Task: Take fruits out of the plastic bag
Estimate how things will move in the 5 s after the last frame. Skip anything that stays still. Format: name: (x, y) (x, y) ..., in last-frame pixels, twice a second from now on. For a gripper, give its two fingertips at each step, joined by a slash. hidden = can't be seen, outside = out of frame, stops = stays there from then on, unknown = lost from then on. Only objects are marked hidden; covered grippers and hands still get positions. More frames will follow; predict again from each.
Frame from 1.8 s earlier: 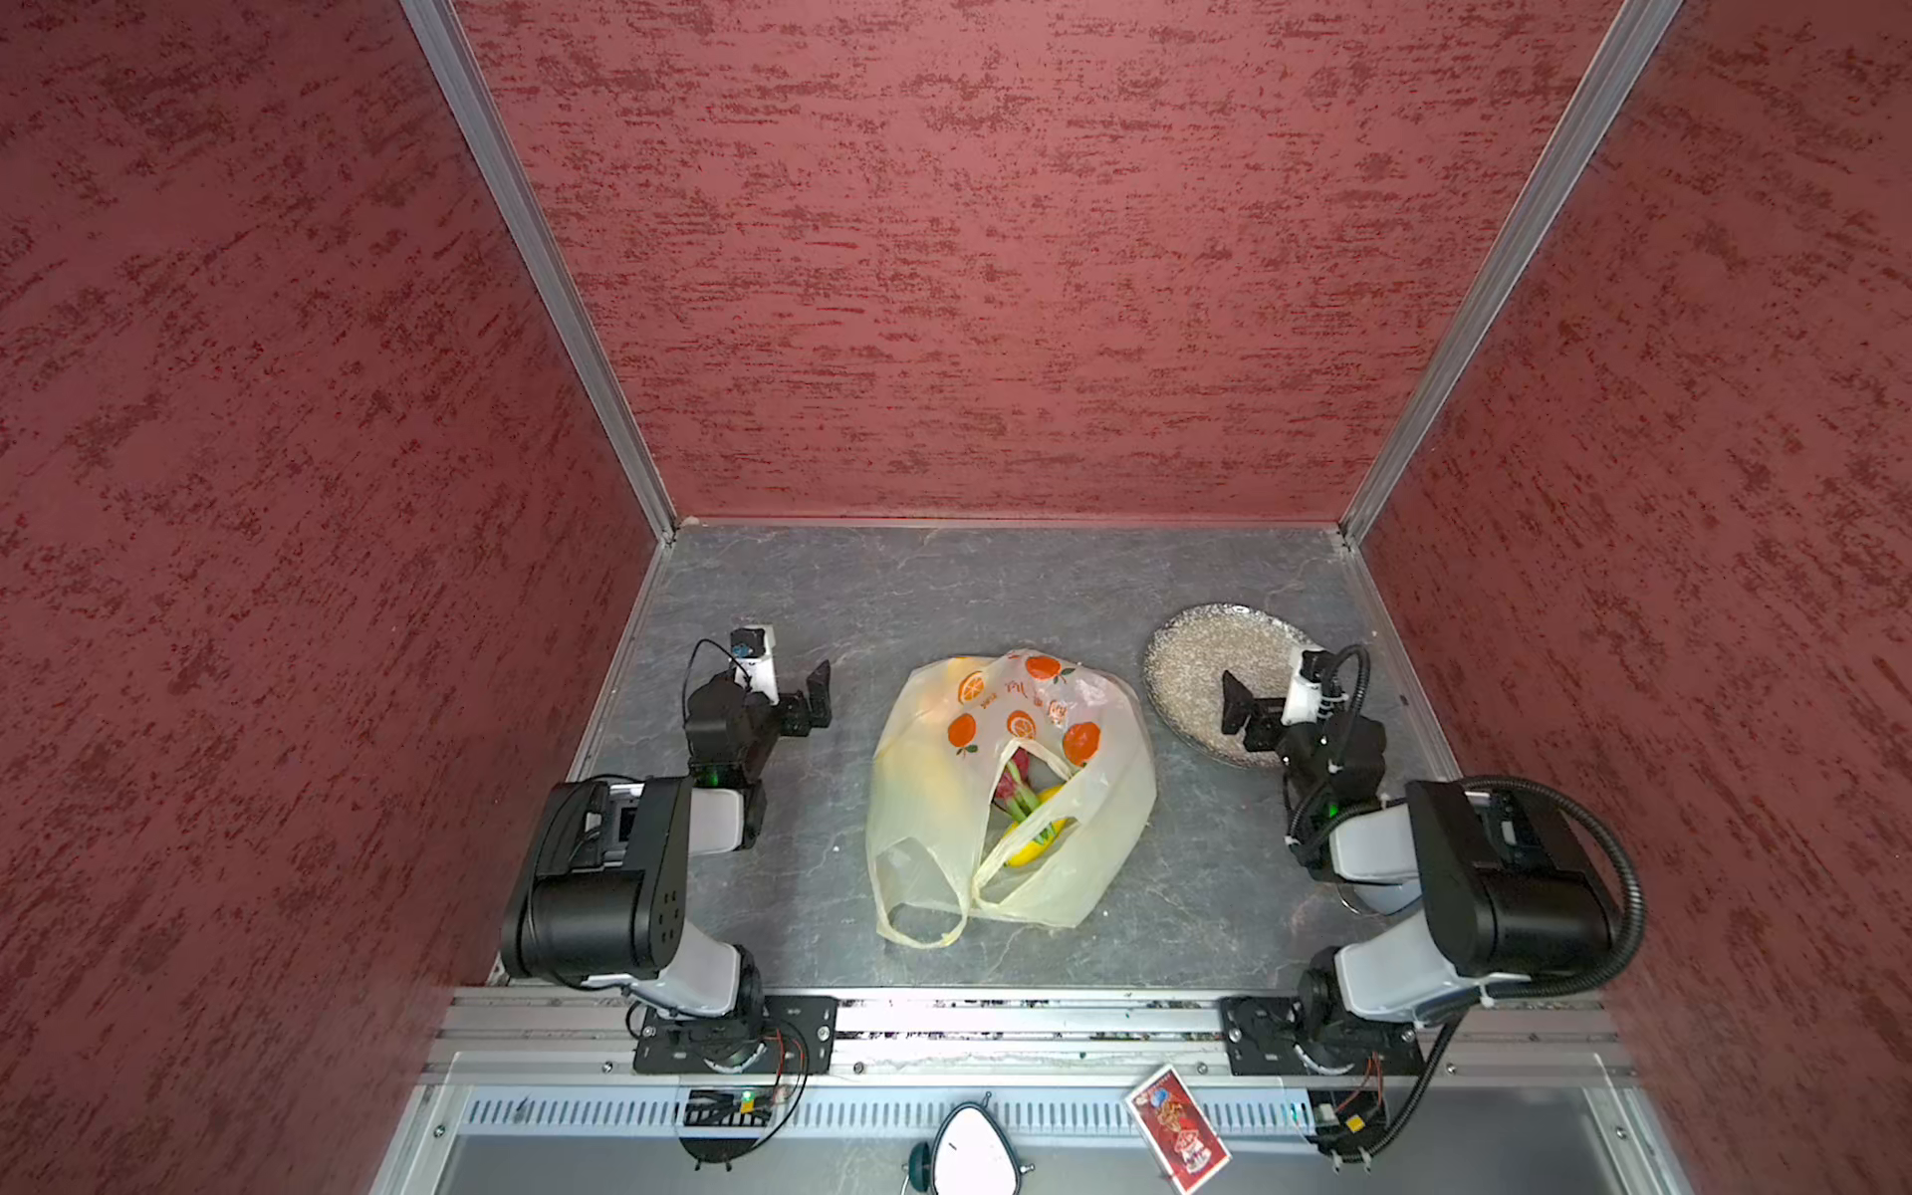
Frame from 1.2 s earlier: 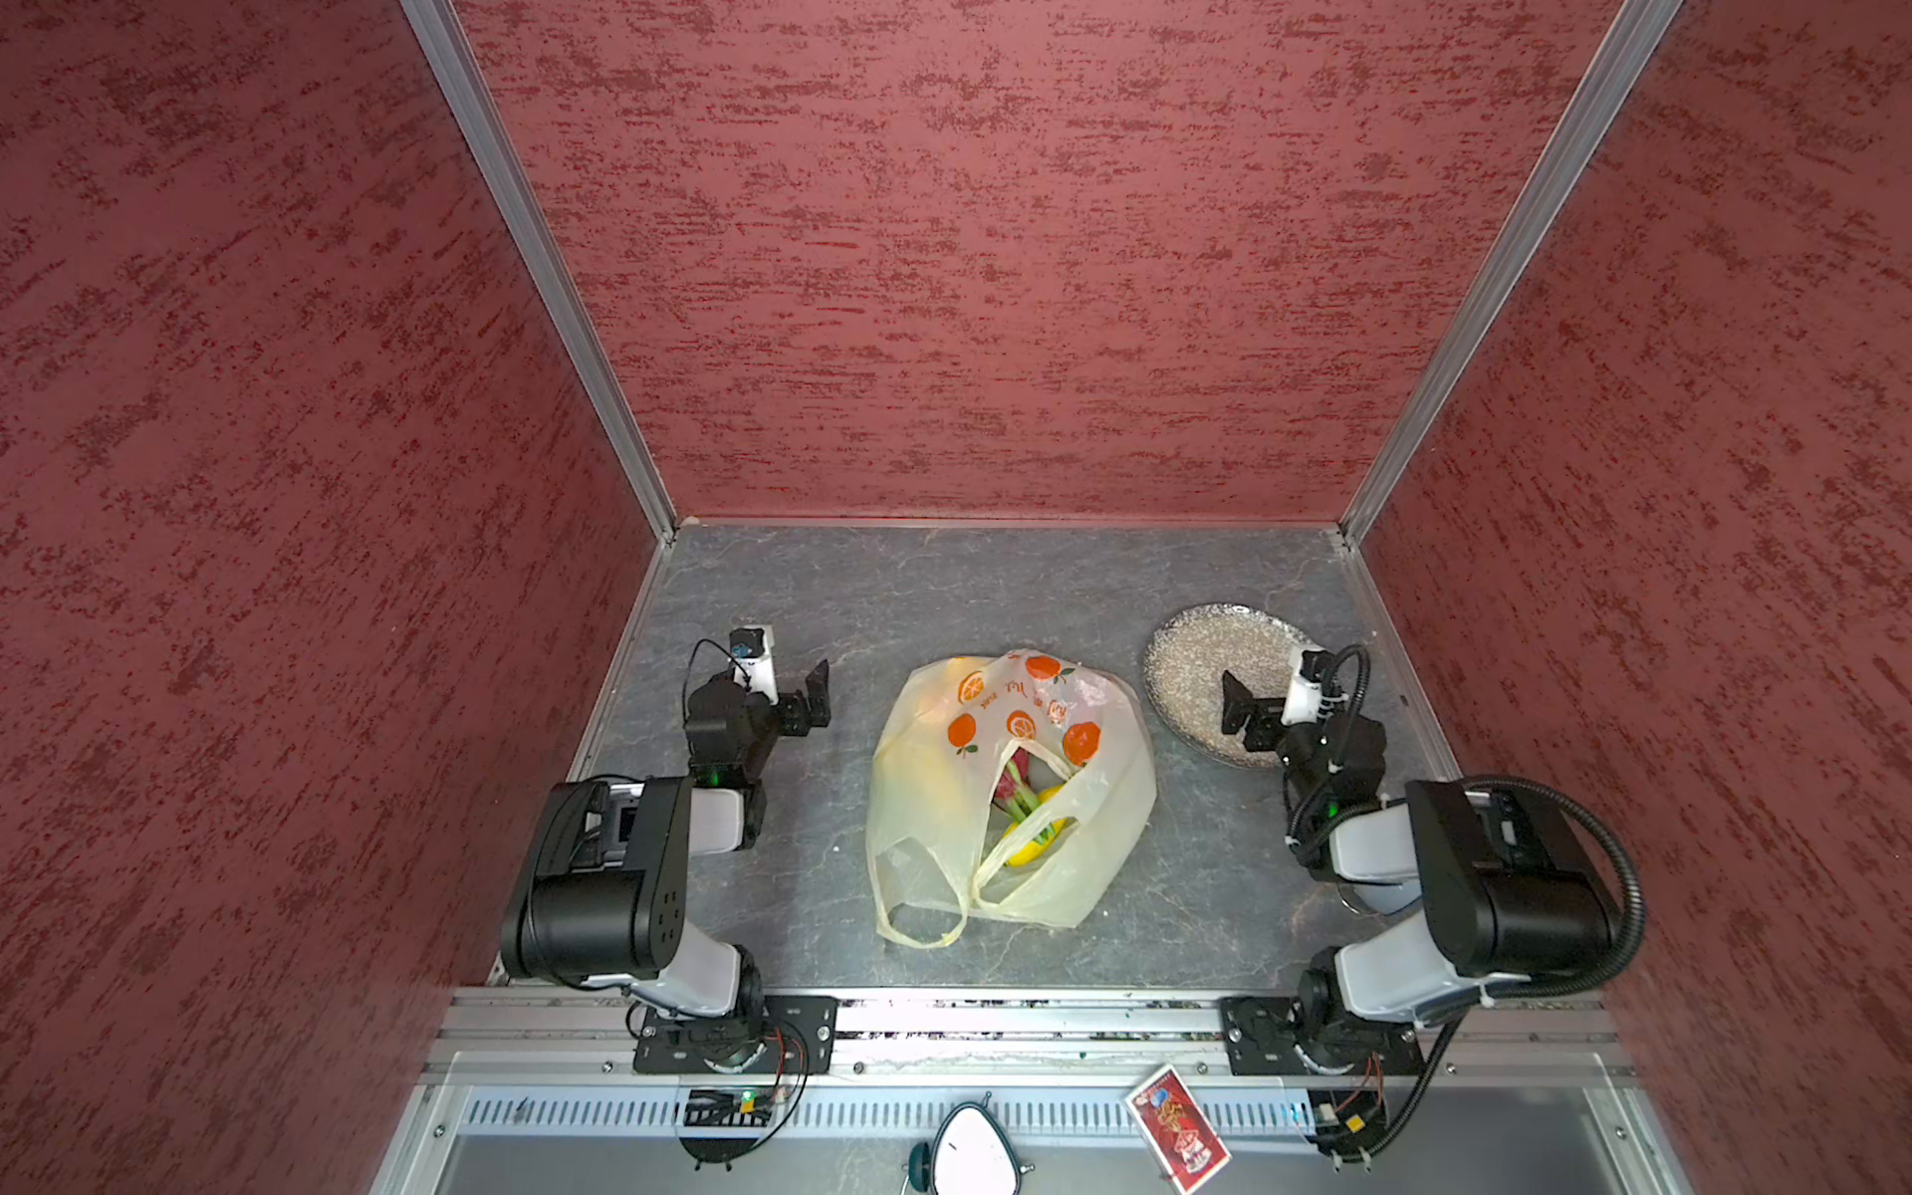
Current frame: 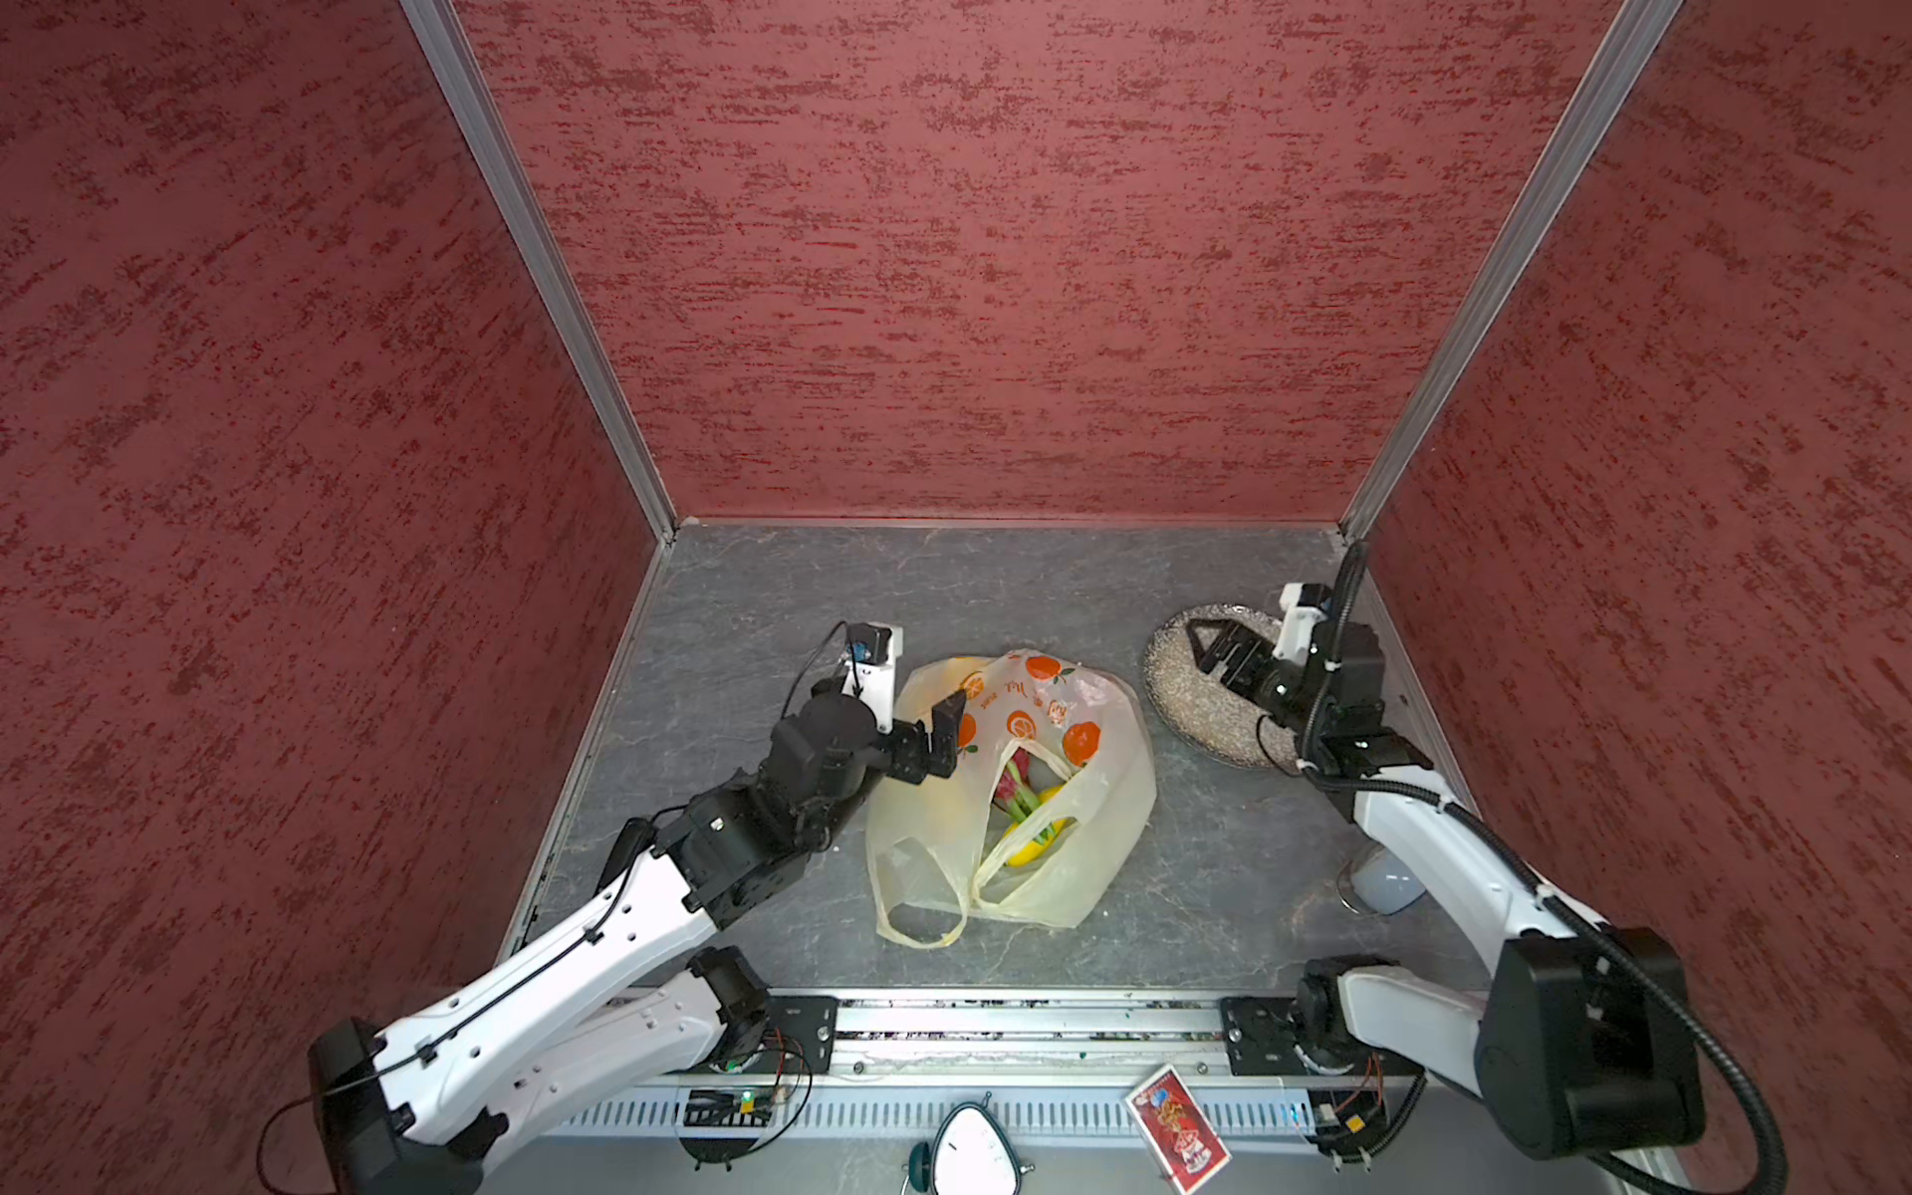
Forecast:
plastic bag with orange print: (1010, 792) (1010, 792) (1010, 792) (1010, 792) (1010, 792) (1004, 774) (975, 710) (949, 673) stops
pink dragon fruit: (1013, 783) (1013, 783) (1013, 783) (1013, 783) (1013, 784) (1008, 778) (986, 732) (977, 690) hidden hidden hidden
pink dragon fruit: (1028, 756) (1028, 756) (1028, 756) (1028, 756) (1027, 756) (1018, 741) (993, 687) (977, 645) hidden hidden hidden
plump yellow mango: hidden hidden hidden hidden hidden hidden (931, 782) (916, 737) stops
slender yellow fruit: (1040, 842) (1040, 842) (1040, 842) (1040, 842) (1036, 836) (1020, 814) (991, 764) (978, 718) (973, 719) hidden hidden
robot's left gripper: (878, 673)/(958, 691) (823, 767)/(894, 764) (858, 738)/(909, 723) (885, 720)/(934, 702) (892, 702)/(943, 685) (926, 693)/(926, 693) (871, 623)/(871, 623) (830, 620)/(851, 598) (868, 737)/(918, 731) (867, 802)/(910, 794) (854, 807)/(891, 790)
robot's right gripper: (1187, 623)/(1233, 651) (1116, 757)/(1161, 775) (1101, 763)/(1146, 786) (1078, 665)/(1134, 677) (1080, 655)/(1128, 661) (1089, 674)/(1094, 675) (1057, 582)/(1058, 582) (1016, 543)/(1043, 542) (988, 652)/(1027, 645) (928, 724)/(967, 720) (925, 738)/(963, 736)

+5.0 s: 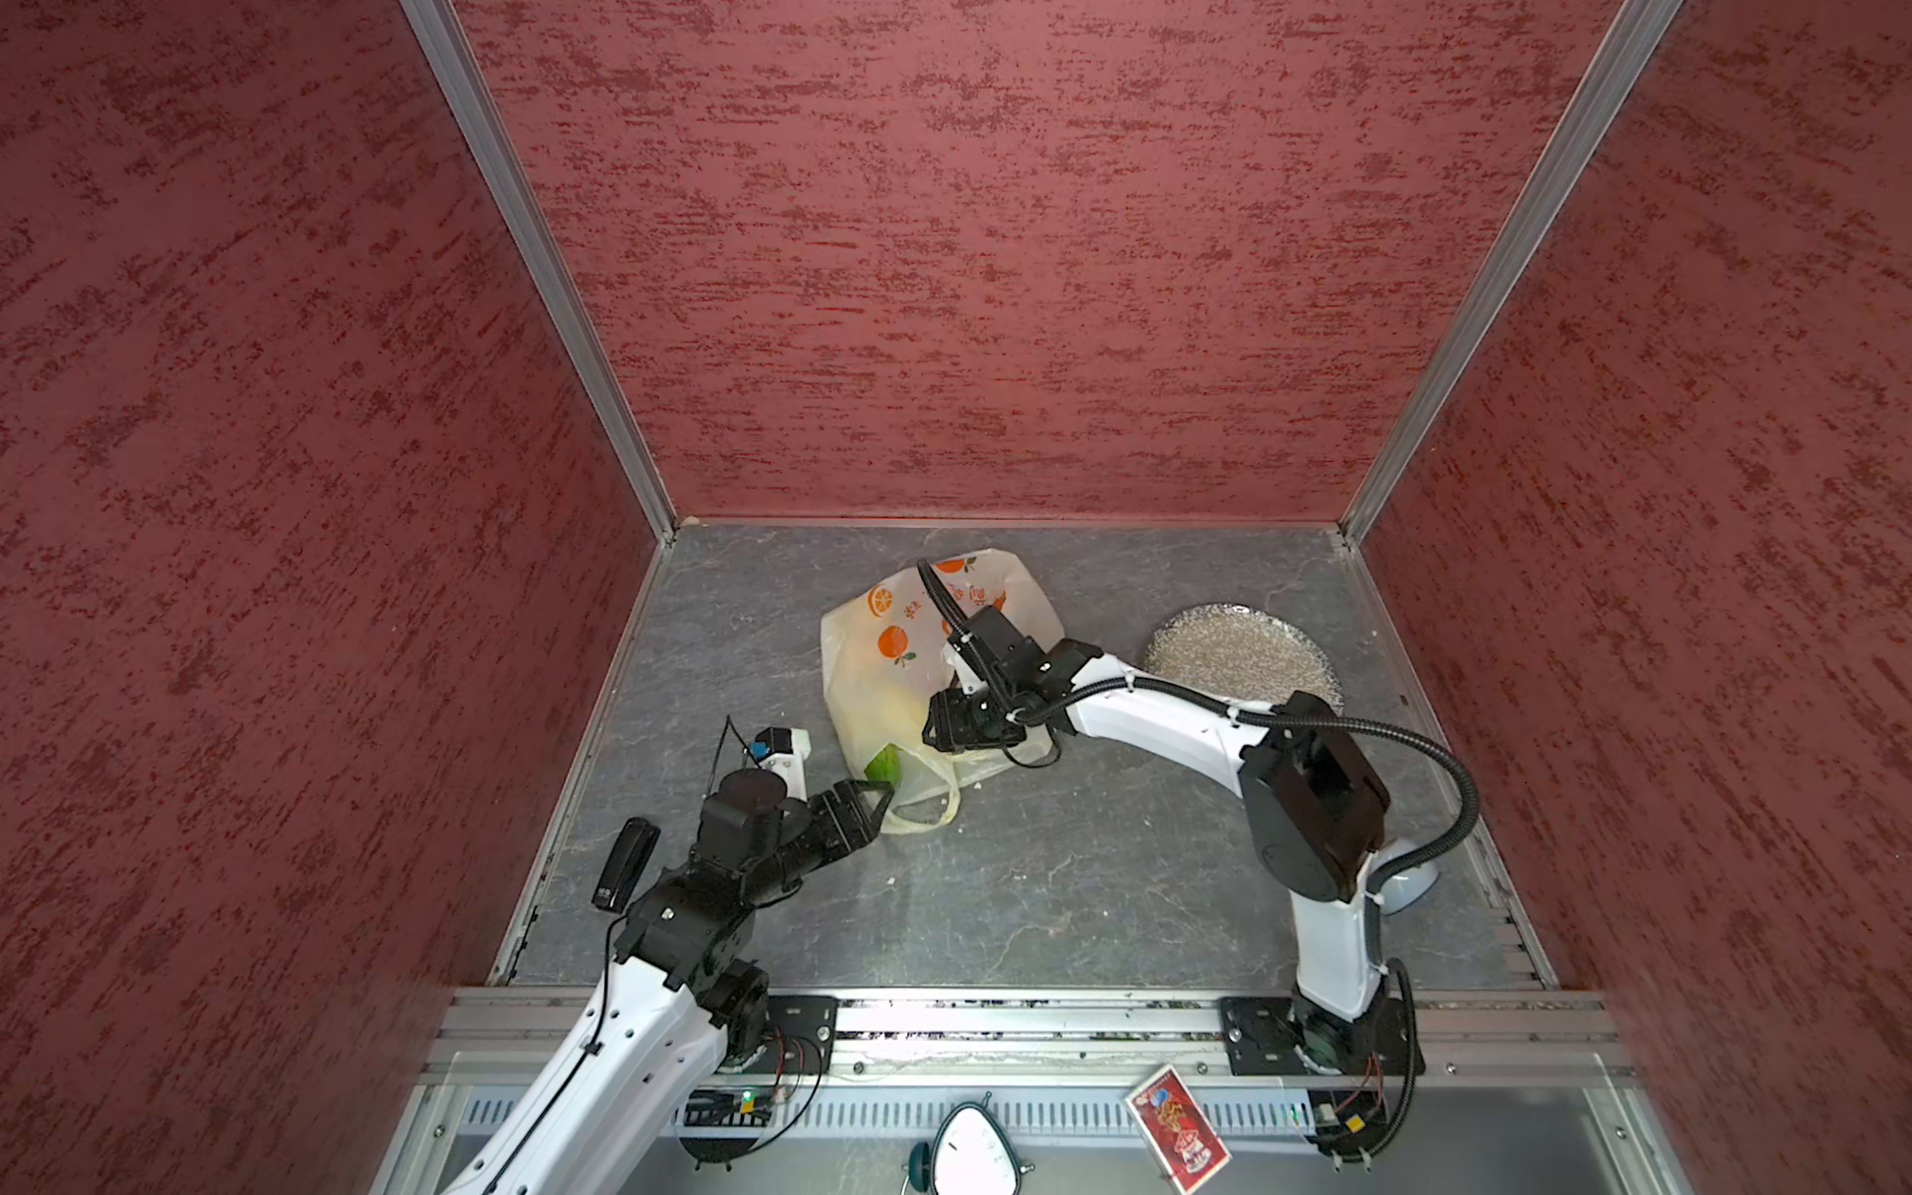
plastic bag with orange print: (935, 675) (935, 675) (944, 682) (950, 687) (950, 687) (949, 689) (946, 694) (941, 703) stops
robot's left gripper: (854, 807)/(891, 790) (853, 809)/(886, 790) (858, 808)/(890, 789) (888, 805)/(928, 792) (913, 793)/(962, 785) (935, 786)/(935, 786) (838, 795)/(838, 795) (811, 815)/(811, 815) (776, 826)/(785, 815) (778, 698)/(816, 682) (839, 742)/(885, 748)
robot's right gripper: (925, 738)/(963, 736) (931, 729)/(931, 729) (1034, 699)/(1035, 699) (1087, 789)/(1087, 789) (1090, 780)/(1091, 780) (1092, 776)/(1092, 776) (1094, 774)/(1094, 774) (1099, 772)/(1100, 772) (1102, 772)/(1102, 773) (1092, 771)/(1115, 777) (1091, 715)/(1120, 714)

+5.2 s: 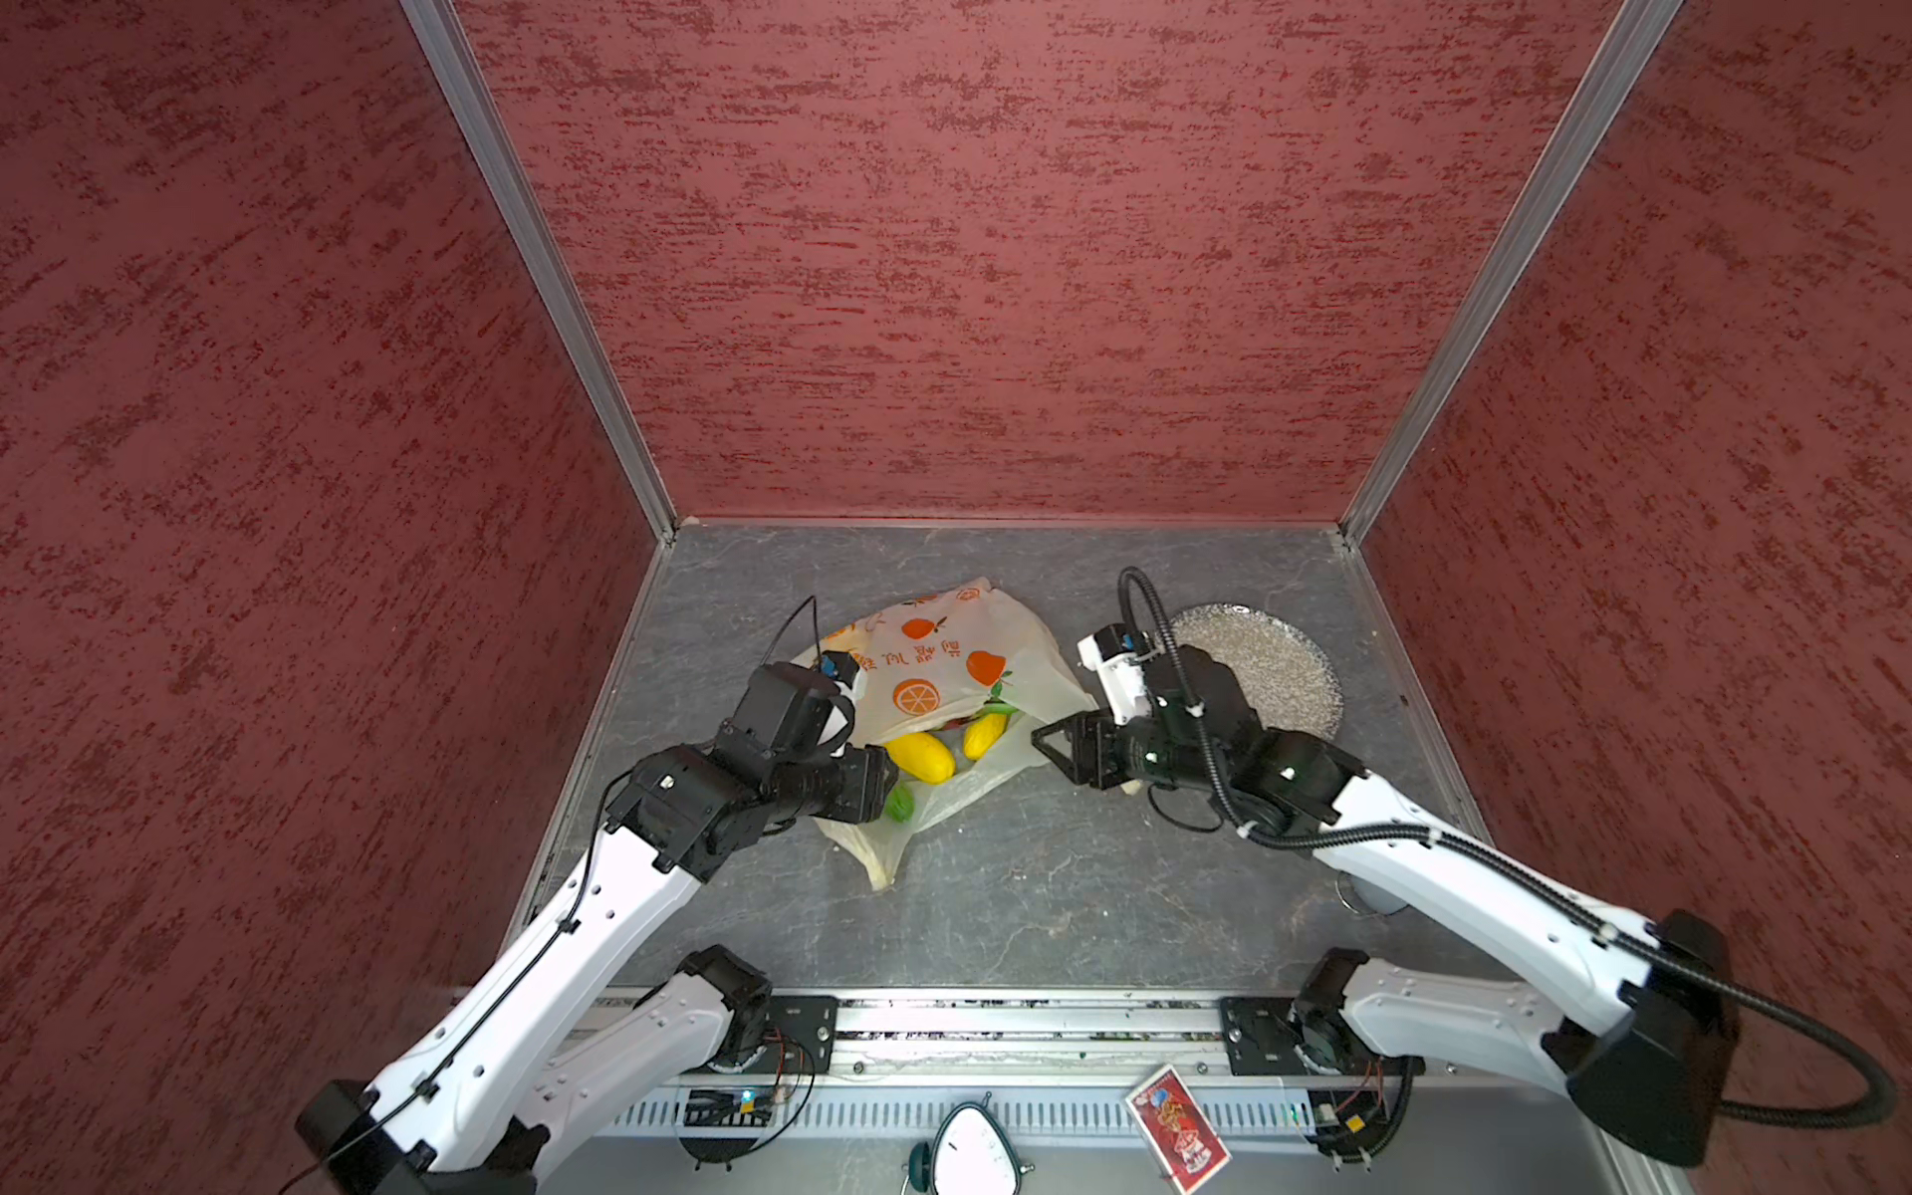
green-yellow papaya: (878, 786) (881, 786) (881, 784) (881, 780) (890, 747) (1072, 690) (1135, 650) (1198, 609) (1180, 633) (1192, 660) (1204, 660)
robot's left gripper: (848, 765)/(894, 773) (809, 757)/(862, 766) (799, 755)/(854, 763) (798, 755)/(853, 763) (801, 755)/(857, 765) (843, 747)/(899, 760) (897, 675)/(939, 720) (886, 680)/(908, 712) (907, 680)/(907, 680) (911, 680)/(911, 680) (867, 667)/(916, 679)
robot's right gripper: (1033, 740)/(1063, 732) (920, 792)/(952, 778) (881, 797)/(914, 783) (868, 813)/(903, 797) (901, 783)/(919, 774) (1077, 736)/(1096, 730) (1205, 646)/(1225, 649) (1197, 637)/(1213, 643) (1176, 655)/(1191, 663) (1165, 656)/(1198, 675) (1129, 701)/(1163, 704)

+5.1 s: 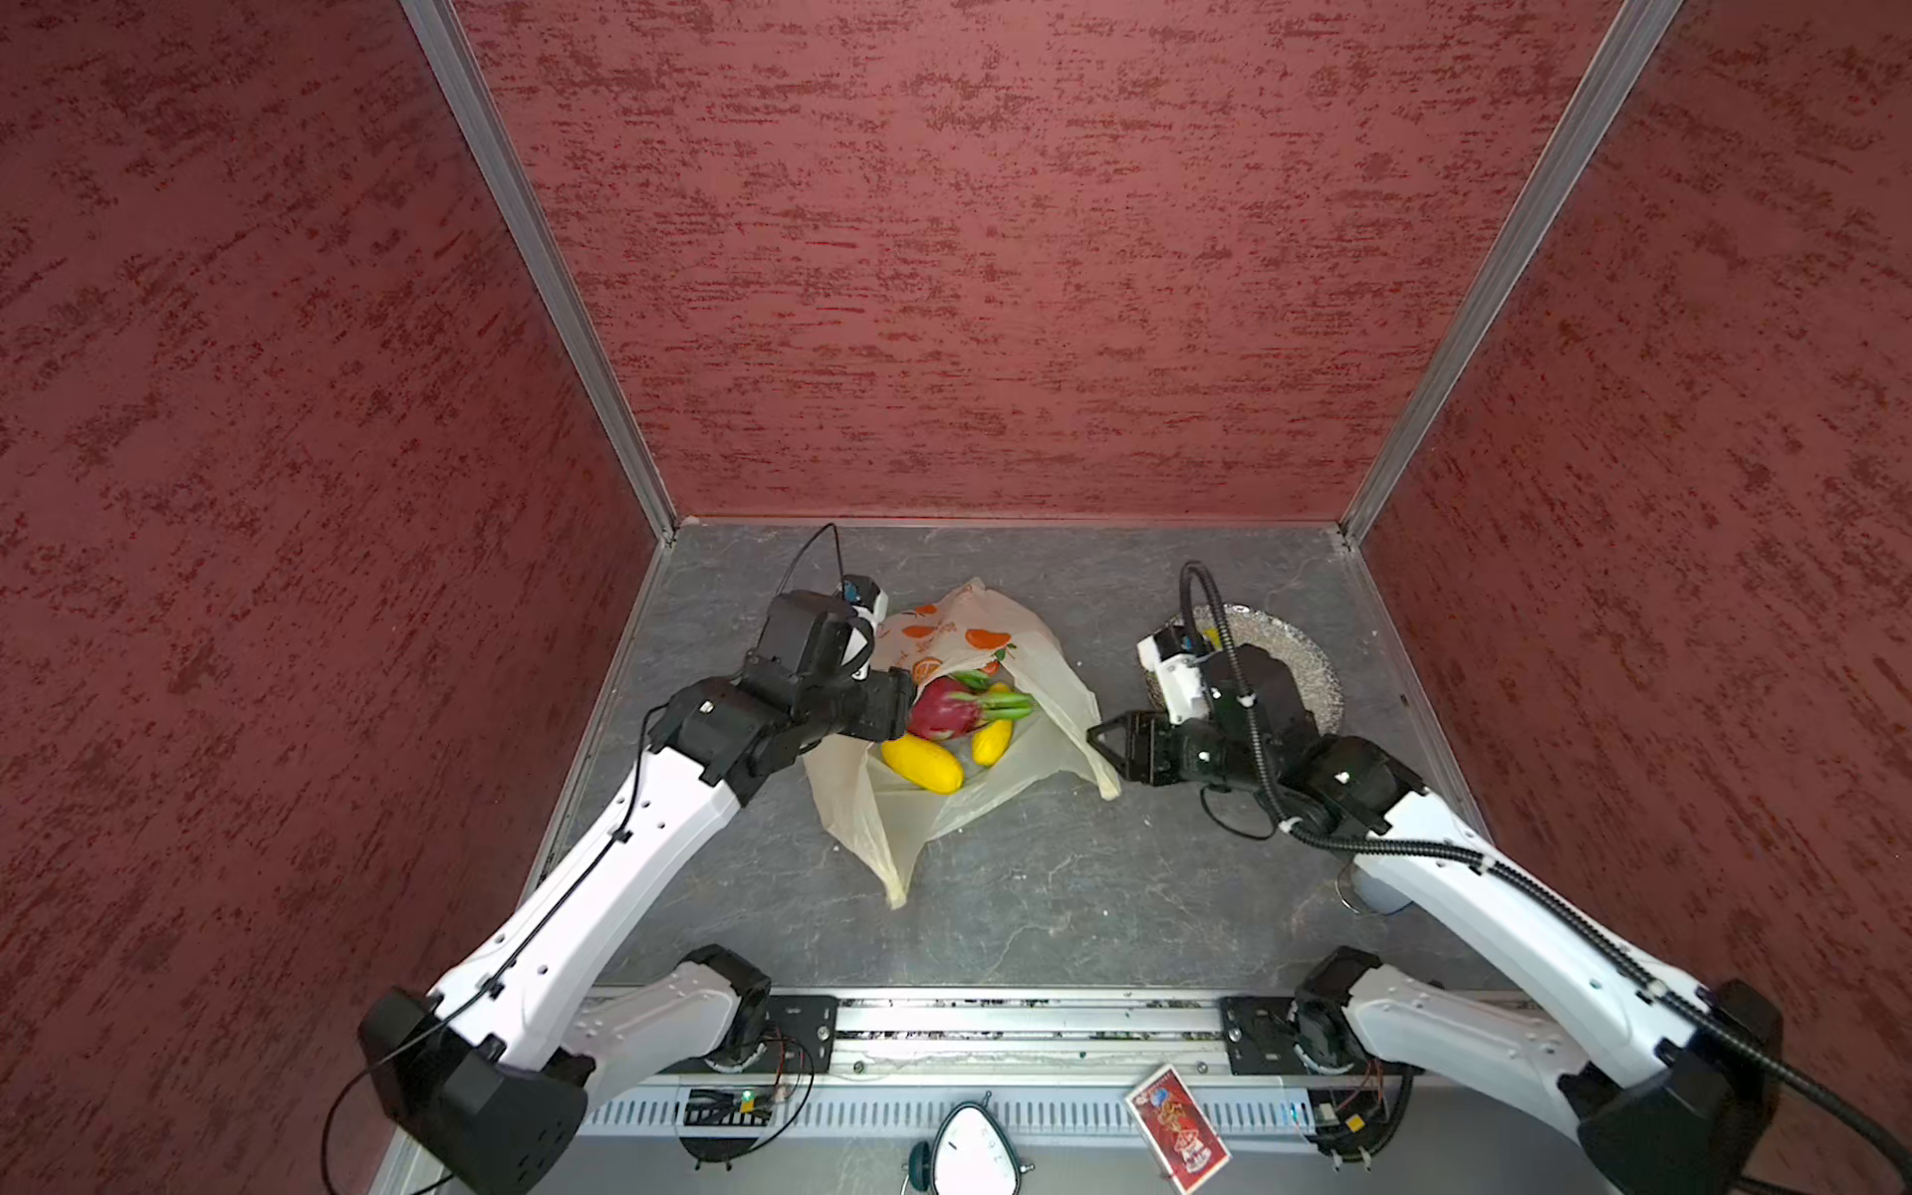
pink dragon fruit: (959, 705) (956, 708) (953, 709) (953, 710) (952, 708) (952, 704) (982, 694) (1059, 660) (1143, 608) (1204, 584) (1219, 562)
robot's left gripper: (861, 679)/(912, 689) (834, 771)/(881, 777) (840, 794)/(884, 802) (839, 791)/(882, 798) (836, 789)/(879, 794) (836, 788)/(879, 793) (837, 787)/(879, 791) (839, 781)/(883, 784) (824, 770)/(869, 773) stops
robot's right gripper: (1089, 736)/(1123, 733) (985, 761)/(1022, 742) (1005, 775)/(1015, 713) (997, 733)/(999, 683) (998, 728)/(1002, 685) (999, 698)/(1000, 696) (1049, 743)/(1051, 740) (1077, 723)/(1079, 721) (1161, 652)/(1164, 652) (1203, 613)/(1205, 614) (1217, 569)/(1218, 571)

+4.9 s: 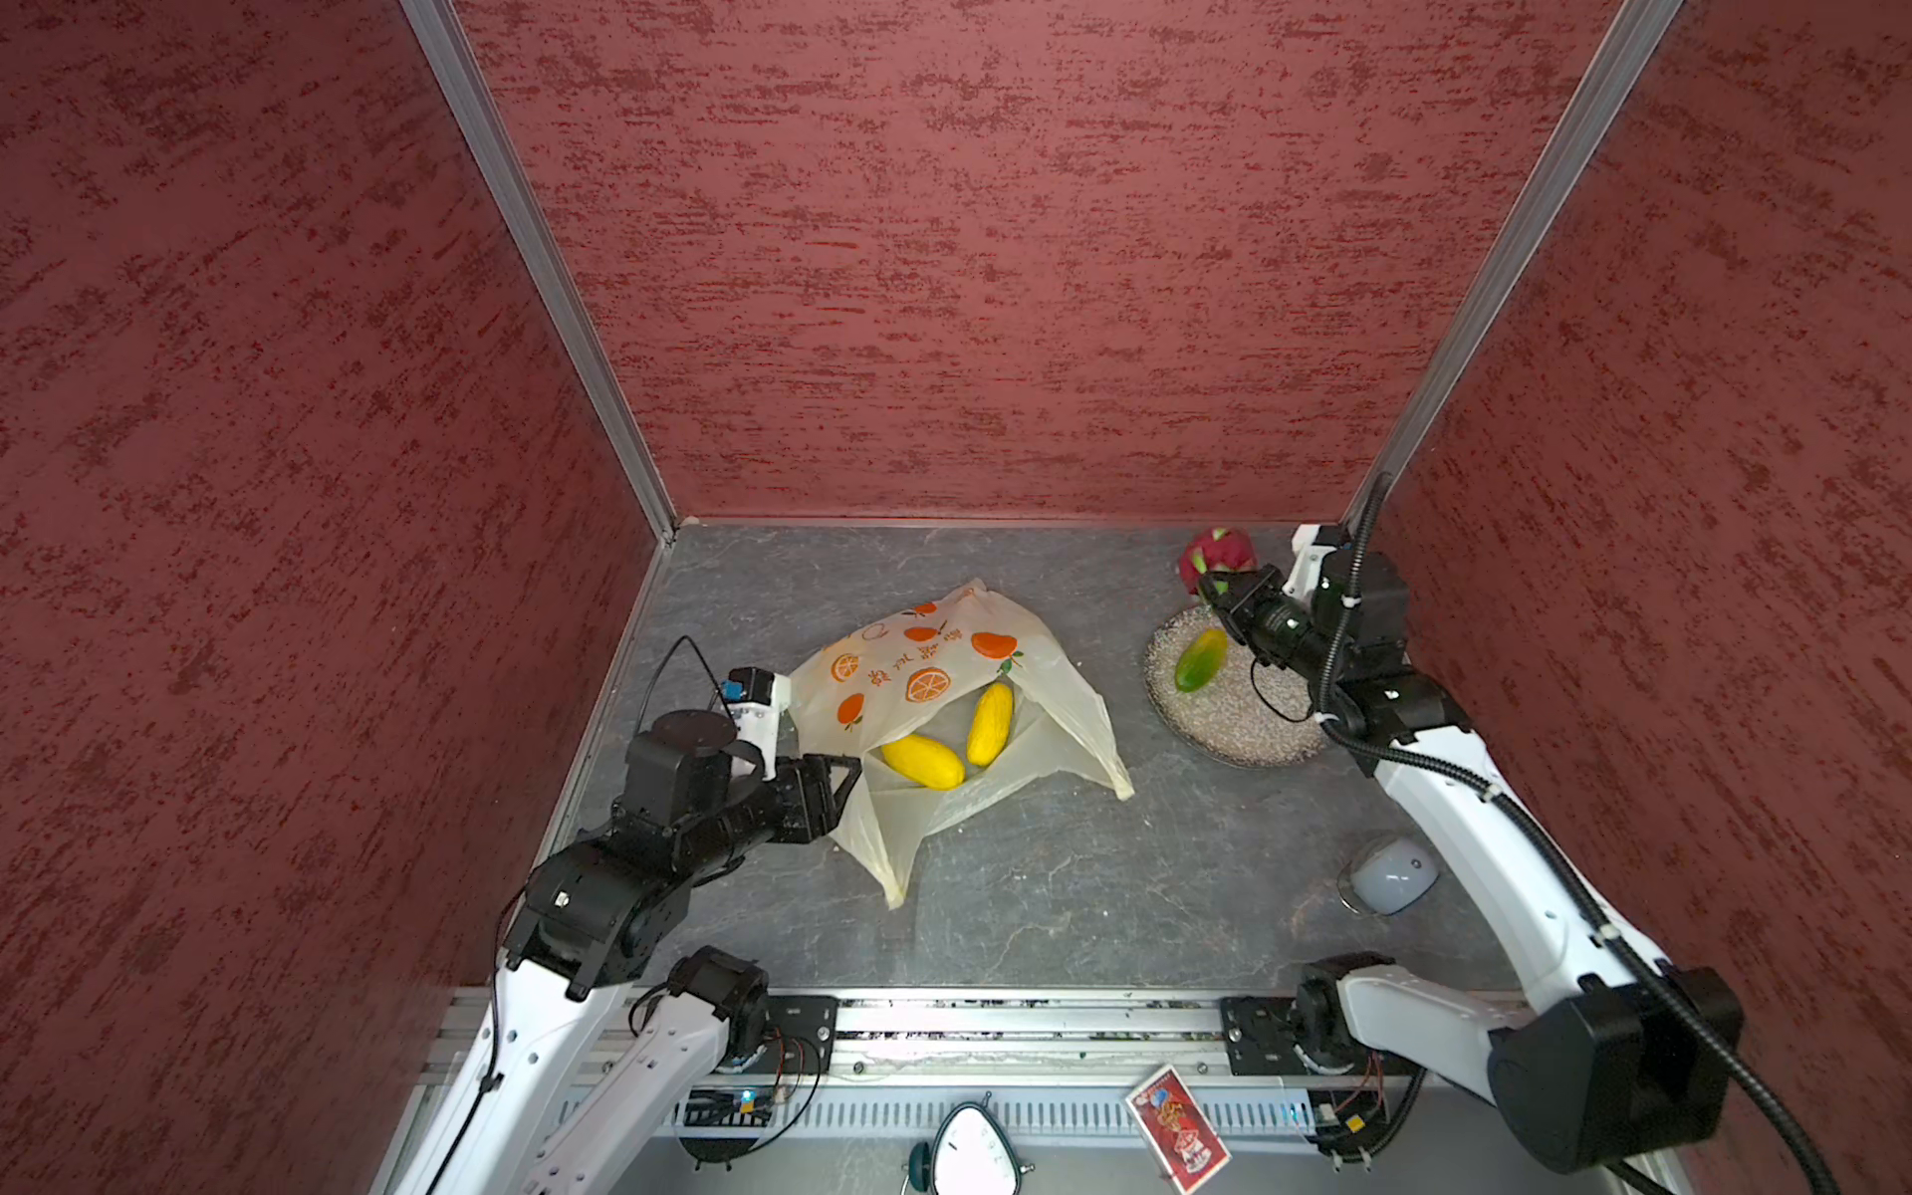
green-yellow papaya: (1201, 660) (1201, 660) (1201, 660) (1198, 666) (1198, 672) (1199, 677) (1216, 688) (1229, 704) stops
pink dragon fruit: (1216, 565) (1234, 553) hidden hidden hidden hidden (1199, 649) (1216, 655) (1215, 658) (1210, 657) (1201, 648)
robot's right gripper: (1206, 576)/(1208, 578) (1218, 554)/(1219, 556) (1205, 577)/(1206, 579) (1170, 610)/(1171, 611) (1177, 637)/(1179, 639) (1160, 629)/(1179, 646) (1210, 570)/(1249, 601) (1224, 631)/(1277, 657) (1220, 606)/(1278, 642) (1210, 633)/(1258, 668) (1202, 622)/(1242, 653)

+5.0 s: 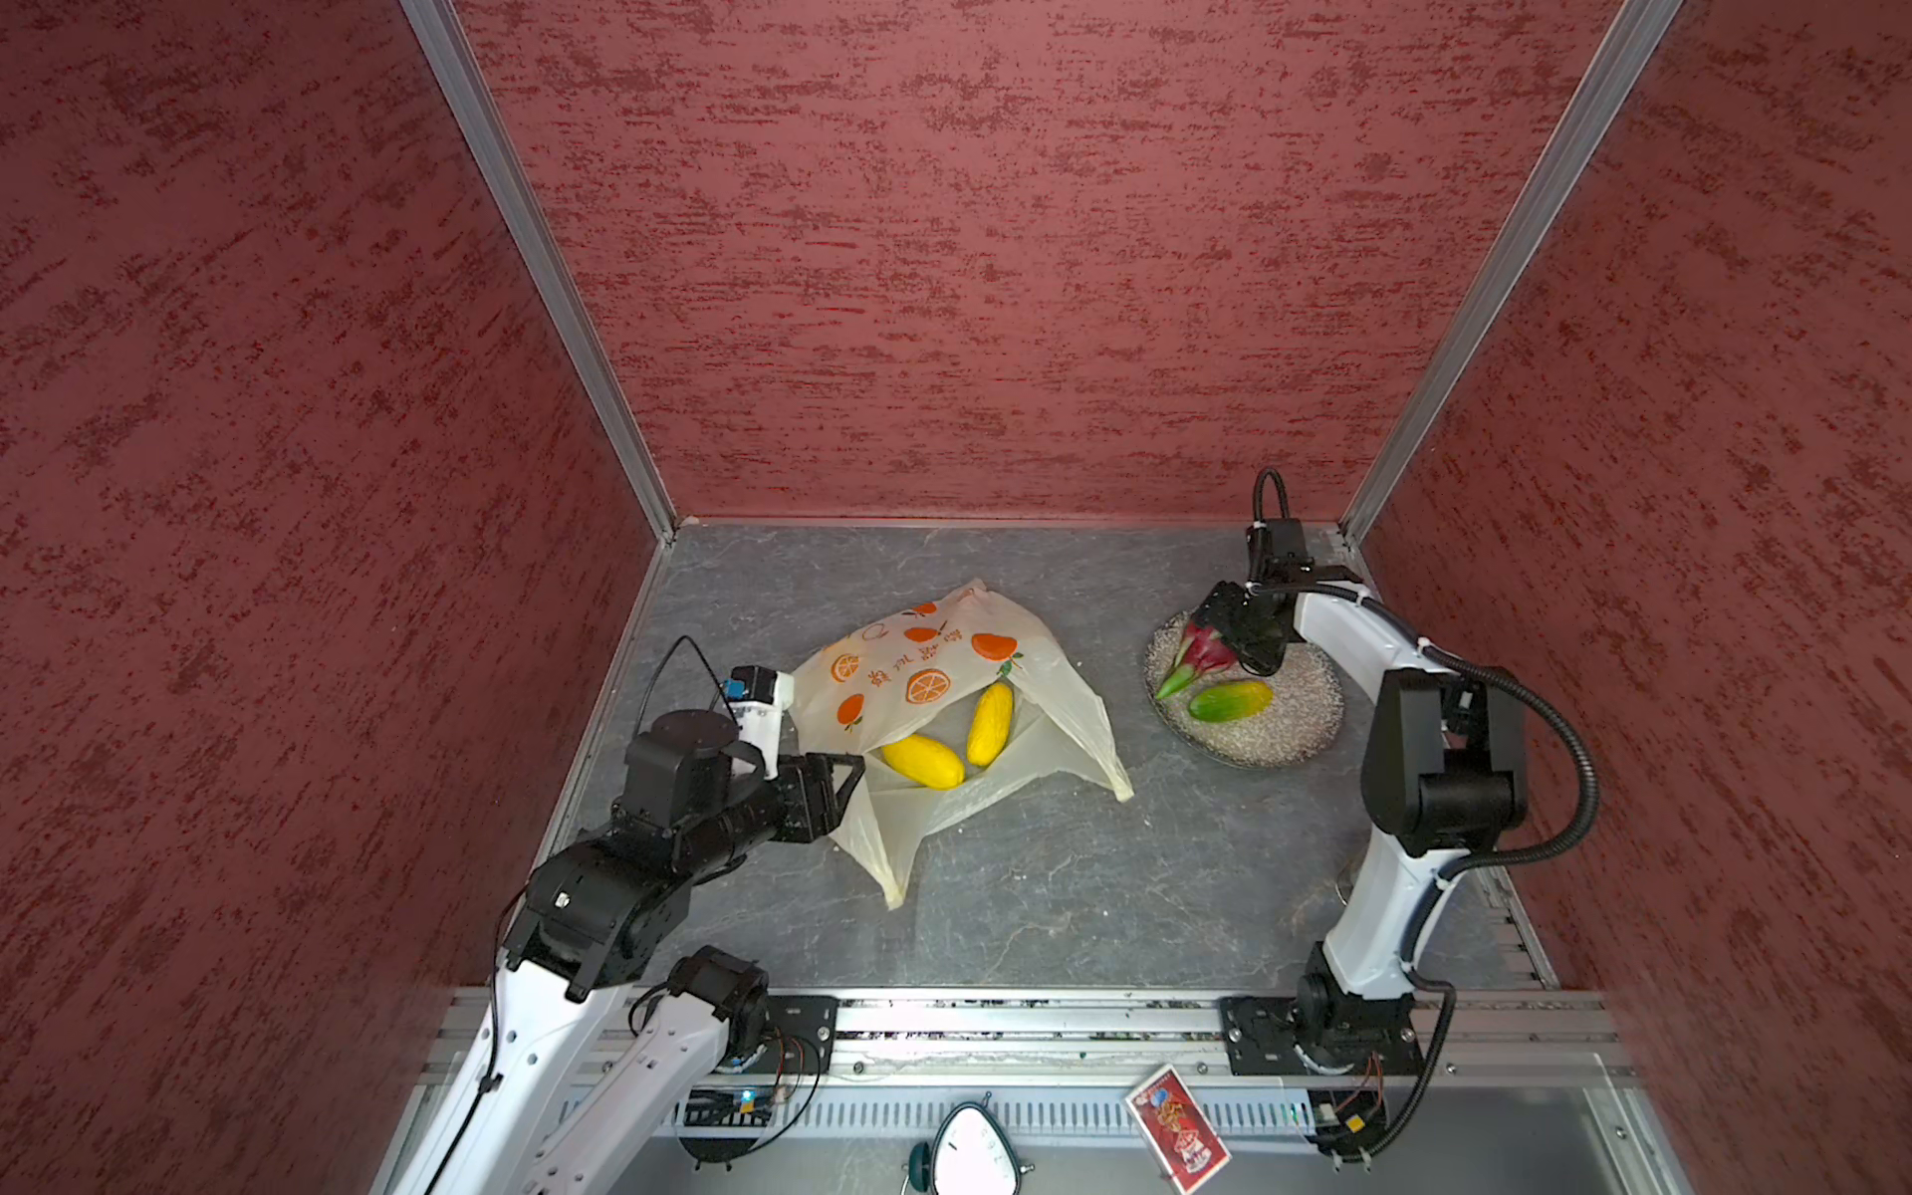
robot's left gripper: (820, 763)/(862, 764) (820, 764)/(863, 765) (819, 768)/(863, 769) (818, 768)/(863, 770) (845, 784)/(894, 789) (850, 751)/(906, 758) (875, 729)/(925, 745) (901, 692)/(901, 692) stops
robot's right gripper: (1202, 622)/(1242, 653) (1194, 609)/(1232, 642) (1183, 607)/(1224, 642) (1184, 599)/(1228, 636) (1154, 635)/(1196, 656) (1025, 754)/(1058, 728) (1000, 784)/(1024, 744) (993, 791)/(997, 751) (951, 714)/(957, 681) (950, 683)/(960, 650) (968, 680)/(969, 676)

